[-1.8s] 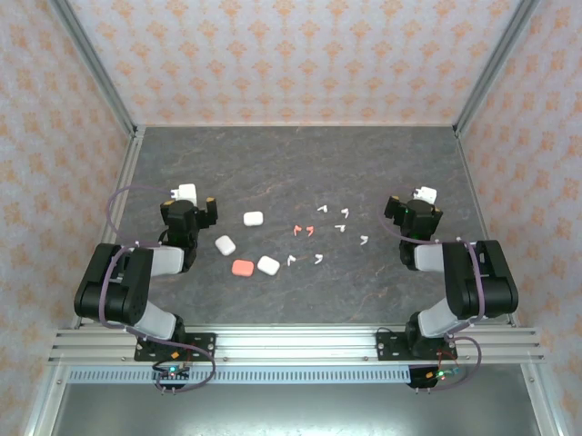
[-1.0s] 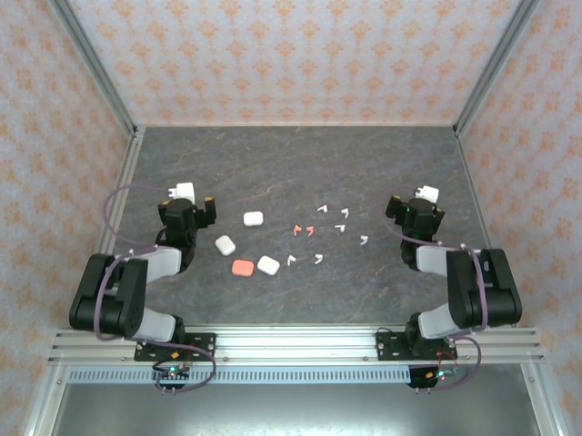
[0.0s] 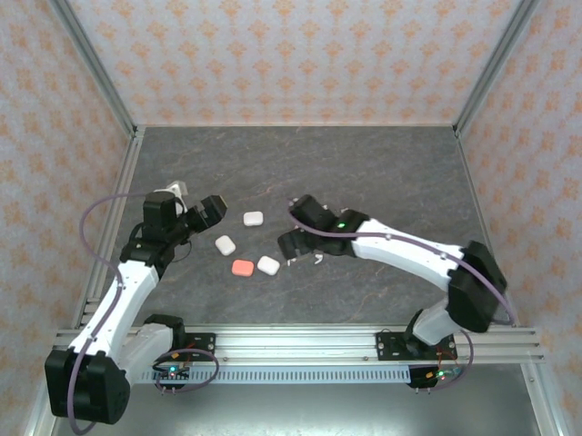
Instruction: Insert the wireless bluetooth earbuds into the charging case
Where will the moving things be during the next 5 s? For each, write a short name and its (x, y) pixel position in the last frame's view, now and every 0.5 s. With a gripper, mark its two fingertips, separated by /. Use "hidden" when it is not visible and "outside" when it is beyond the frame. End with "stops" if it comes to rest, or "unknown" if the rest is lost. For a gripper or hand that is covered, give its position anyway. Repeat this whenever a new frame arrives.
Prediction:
white charging case: (268, 265) hidden hidden hidden hidden (277, 215) (276, 216) stops
robot's left gripper: (196, 216)/(221, 203) (183, 211)/(210, 200) (178, 211)/(206, 200) (179, 213)/(207, 201) (196, 202)/(220, 193) (245, 205)/(259, 206) (263, 211)/(273, 214) (271, 216)/(278, 218) (274, 221)/(279, 223) (273, 220)/(276, 221) (271, 212)/(275, 215)
robot's right gripper: (288, 243)/(319, 230) (264, 274)/(285, 256) (263, 276)/(277, 261) (267, 275)/(278, 264) (284, 258)/(292, 248) (287, 225)/(295, 212) (280, 226)/(287, 212) (275, 225)/(283, 212) (276, 226)/(283, 212) (278, 233)/(293, 207) (303, 235)/(325, 211)

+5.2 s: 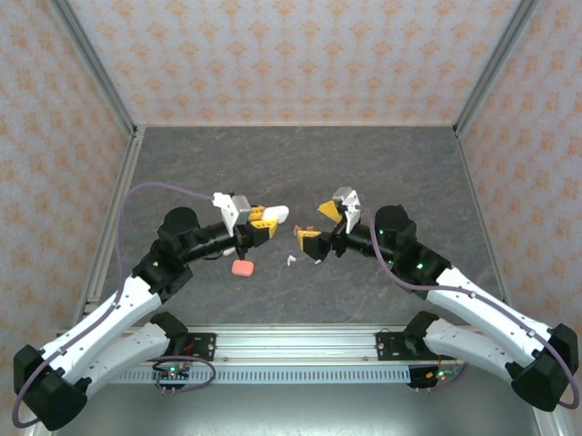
white charging case: (276, 214) (276, 218) (277, 217) (279, 217) (281, 220) (280, 230) (272, 237) (268, 238) stops
robot's left gripper: (274, 215)/(277, 220) (275, 218)/(278, 224) (277, 218)/(280, 224) (277, 217)/(280, 223) (280, 223)/(283, 229) (279, 234)/(282, 240) (273, 241)/(276, 246) (266, 241)/(269, 247) stops
robot's right gripper: (299, 232)/(320, 209) (289, 223)/(308, 200) (286, 221)/(306, 197) (289, 215)/(310, 191) (294, 212)/(317, 189) (333, 208)/(359, 203) (302, 245)/(316, 242) (283, 248)/(294, 245) (281, 254)/(291, 251) (285, 257)/(294, 254) (287, 258)/(294, 255)

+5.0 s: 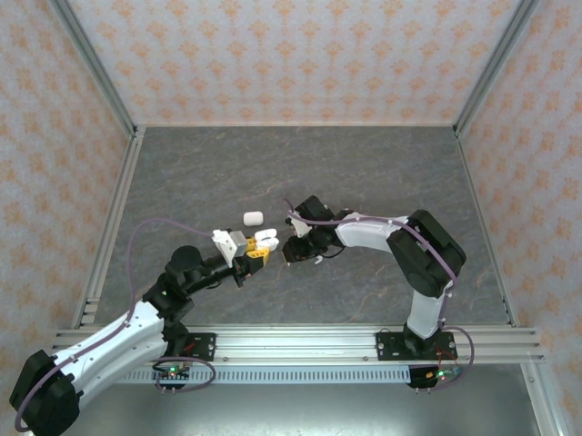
white charging case: (266, 240) (266, 241) (269, 239) (270, 238) (270, 238) (270, 237) (270, 237) (272, 235) (277, 234) (284, 233) (290, 233)
white earbud: (291, 260) (290, 261) (296, 267) (296, 267) (296, 267) (295, 267) (295, 265) (299, 255) (297, 246) (295, 237) (292, 228)
robot's left gripper: (266, 244)/(269, 249) (266, 245)/(269, 250) (269, 244)/(272, 248) (270, 242)/(273, 247) (270, 242)/(273, 247) (270, 242)/(273, 246) (270, 242)/(273, 246) (270, 240)/(274, 245) (279, 238)/(282, 242) (289, 237)/(292, 242) (291, 237)/(293, 242)
robot's right gripper: (287, 258)/(294, 255) (289, 259)/(294, 257) (299, 244)/(305, 242) (296, 257)/(305, 254) (289, 263)/(299, 260) (291, 265)/(299, 262) (293, 266)/(299, 264) (300, 260)/(303, 258) (318, 222)/(322, 219) (305, 226)/(309, 222) (292, 226)/(296, 222)

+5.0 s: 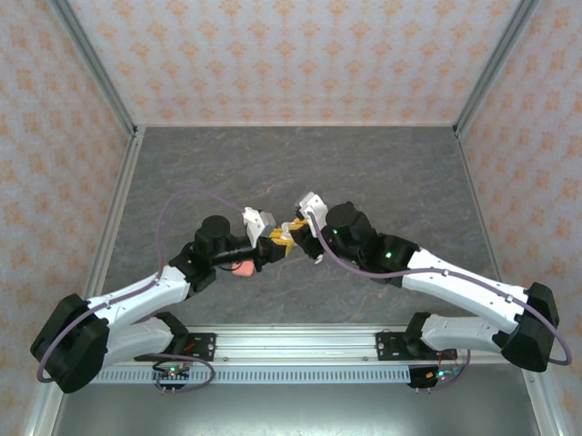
white charging case: (290, 233) (290, 233) (290, 233) (290, 233) (290, 233) (289, 230) (272, 220) (264, 216) stops
white earbud: (292, 228) (291, 228) (291, 228) (290, 228) (288, 229) (286, 228) (268, 222) (261, 220) stops
robot's left gripper: (291, 237)/(293, 242) (291, 237)/(293, 242) (291, 237)/(293, 242) (291, 237)/(293, 242) (291, 239)/(293, 244) (290, 233)/(293, 238) (273, 224)/(277, 229) (265, 221)/(269, 227) stops
robot's right gripper: (292, 226)/(296, 222) (291, 226)/(294, 223) (291, 227)/(294, 223) (289, 229)/(293, 226) (283, 237)/(291, 228) (293, 217)/(308, 205) (319, 218)/(334, 215) (318, 253)/(331, 253) (315, 255)/(326, 255) stops

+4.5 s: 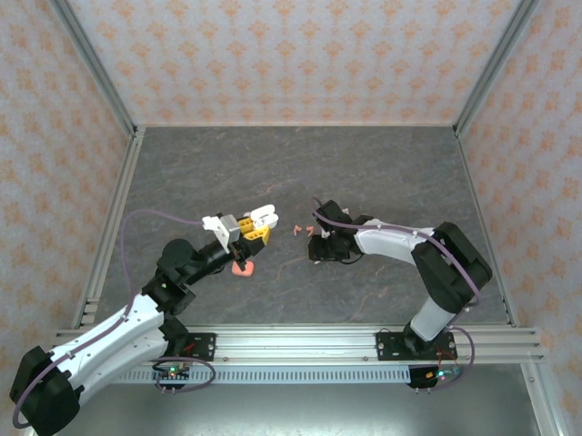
white charging case: (264, 217) (263, 219) (262, 220) (270, 224) (284, 225) (286, 226) stops
white earbud: (260, 221) (259, 222) (258, 224) (266, 228) (279, 228) (282, 228) stops
white earbud: (318, 259) hidden hidden hidden hidden hidden hidden hidden (293, 227) stops
robot's left gripper: (265, 222)/(268, 227) (264, 222)/(268, 227) (262, 224)/(266, 229) (270, 229)/(274, 234) (284, 229)/(286, 234) (287, 229)/(289, 235) stops
robot's right gripper: (313, 254)/(322, 254) (315, 255)/(321, 255) (317, 249)/(321, 248) (325, 217)/(329, 215) (308, 211)/(312, 207) (299, 212)/(303, 208) (297, 215)/(300, 210) (294, 220)/(297, 215) (294, 224)/(297, 219) stops

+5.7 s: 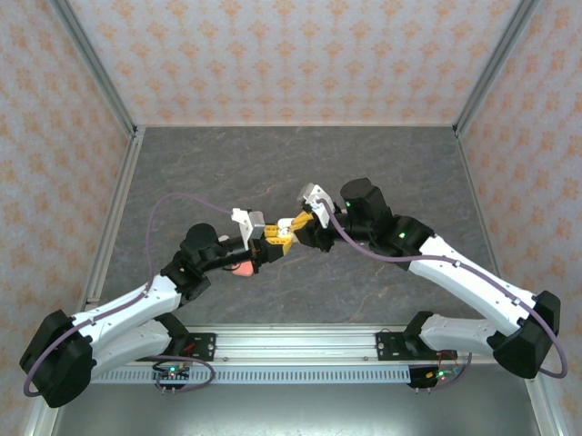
white charging case: (289, 230) (290, 230) (290, 231) (292, 230) (292, 233) (293, 233) (292, 219) (291, 177) (292, 176) (295, 182) (296, 186)
robot's left gripper: (290, 234)/(292, 239) (290, 234)/(293, 239) (292, 235)/(294, 241) (293, 234)/(295, 239) (293, 234)/(295, 240) (293, 234)/(295, 239) (294, 223)/(297, 228) (290, 175)/(294, 176) (291, 182)/(295, 181) (286, 187)/(297, 183) (253, 172)/(267, 168)
robot's right gripper: (292, 228)/(296, 222) (291, 228)/(297, 218) (294, 222)/(303, 209) (291, 231)/(307, 209) (288, 235)/(296, 219) (295, 238)/(303, 220) (308, 217)/(334, 201) (331, 209)/(364, 206) (334, 210)/(367, 208) (333, 213)/(366, 211) (321, 213)/(353, 204)

